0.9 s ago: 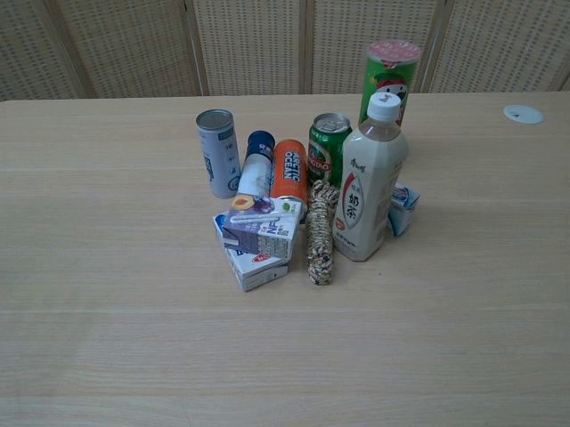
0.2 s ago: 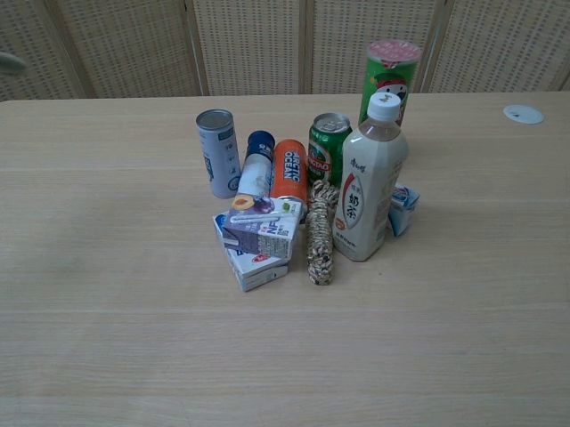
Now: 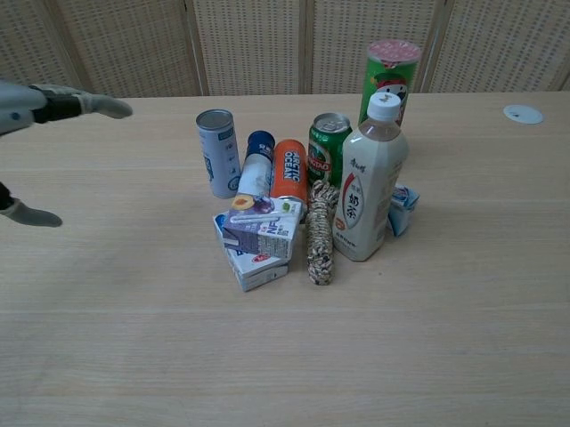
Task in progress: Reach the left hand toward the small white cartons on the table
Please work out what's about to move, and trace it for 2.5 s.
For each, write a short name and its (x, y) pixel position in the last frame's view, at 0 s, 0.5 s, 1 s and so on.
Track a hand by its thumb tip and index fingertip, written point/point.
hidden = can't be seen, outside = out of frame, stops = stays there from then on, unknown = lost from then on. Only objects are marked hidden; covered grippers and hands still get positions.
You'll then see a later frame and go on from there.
purple juice carton: (262, 227) (262, 227) (262, 227) (260, 229) (250, 215) (248, 134)
left robot hand: (61, 222)/(132, 112) (210, 256)/(281, 165) (248, 263)/(313, 180) (252, 266)/(305, 188) (252, 245)/(283, 182) (254, 166)/(284, 99)

